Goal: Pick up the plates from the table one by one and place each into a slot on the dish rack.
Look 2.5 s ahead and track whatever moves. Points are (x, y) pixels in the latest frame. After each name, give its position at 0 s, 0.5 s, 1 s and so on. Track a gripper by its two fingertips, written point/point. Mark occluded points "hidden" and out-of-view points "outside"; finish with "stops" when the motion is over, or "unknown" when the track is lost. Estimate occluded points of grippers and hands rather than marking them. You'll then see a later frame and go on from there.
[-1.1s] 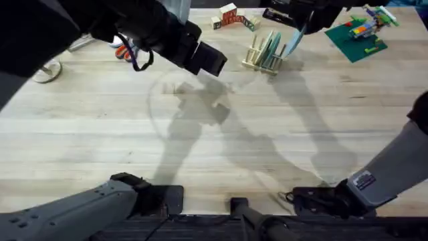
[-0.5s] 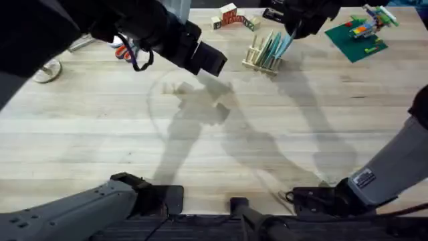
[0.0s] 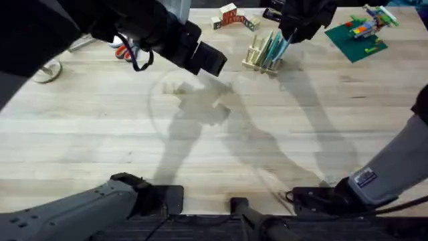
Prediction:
robot's right gripper: (292, 38)/(292, 38) (290, 43)/(290, 43) (287, 46)/(289, 47) (285, 47)/(293, 49) (297, 25)/(321, 33) (299, 29)/(350, 32)

